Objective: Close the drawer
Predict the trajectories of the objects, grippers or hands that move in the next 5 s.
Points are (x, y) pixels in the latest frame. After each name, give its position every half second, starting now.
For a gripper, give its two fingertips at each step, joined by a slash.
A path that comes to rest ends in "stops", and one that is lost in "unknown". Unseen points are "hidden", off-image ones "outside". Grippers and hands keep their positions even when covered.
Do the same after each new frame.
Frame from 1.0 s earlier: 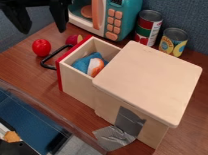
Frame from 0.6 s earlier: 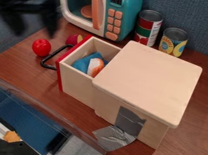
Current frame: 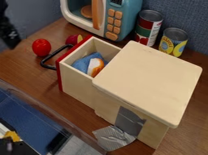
wooden drawer with red front: (92, 71) (92, 71) (92, 71) (92, 71) (92, 71) (96, 73) (101, 75) (110, 79) (120, 83) (127, 87) (131, 88)
black robot gripper: (12, 48)/(19, 41) (13, 46)/(21, 41) (20, 50)/(30, 42) (27, 54)/(38, 43) (34, 59)/(47, 45) (42, 70)/(53, 55) (49, 79)/(60, 63) (59, 83)/(69, 68) (68, 88)/(78, 72) (77, 92)/(87, 76) (84, 94)/(95, 79)

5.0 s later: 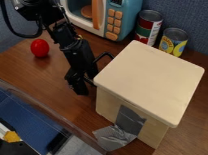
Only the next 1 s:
black robot gripper: (84, 94)/(95, 79) (66, 82)/(75, 65) (40, 78)/(45, 58)

